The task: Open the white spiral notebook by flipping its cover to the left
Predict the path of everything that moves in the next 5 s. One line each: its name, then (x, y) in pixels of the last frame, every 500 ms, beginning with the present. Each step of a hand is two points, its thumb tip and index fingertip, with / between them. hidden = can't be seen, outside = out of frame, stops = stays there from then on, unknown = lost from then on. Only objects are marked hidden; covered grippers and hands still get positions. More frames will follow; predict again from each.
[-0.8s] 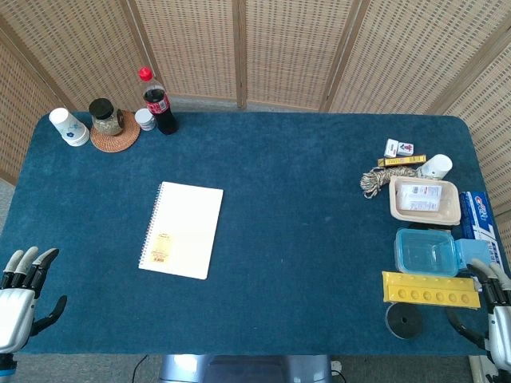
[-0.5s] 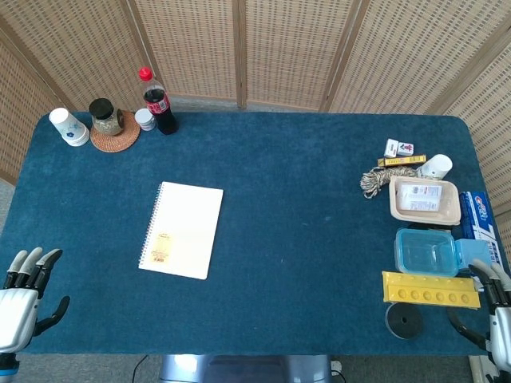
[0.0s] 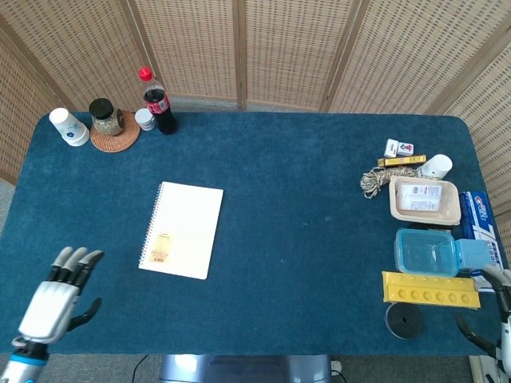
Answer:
white spiral notebook: (182, 230) (182, 230) (182, 230) (182, 230) (182, 227) (180, 223) (179, 218) (168, 213) (151, 212) (145, 215) (145, 215)
left robot hand: (99, 300)/(102, 254) (164, 298)/(179, 256) (186, 289)/(202, 250) (198, 282)/(212, 244) (199, 276)/(211, 236) (196, 267)/(203, 226) (175, 258)/(167, 213) (136, 249)/(113, 208) (79, 255)/(43, 220) (48, 268)/(12, 231) (61, 297)/(51, 251)
right robot hand: (458, 315)/(481, 271) (473, 322)/(503, 280) (487, 326)/(509, 287) (498, 330)/(509, 293) (506, 333)/(509, 298) outside outside outside (507, 327)/(509, 290) (503, 326)/(509, 287) (474, 313)/(501, 270)

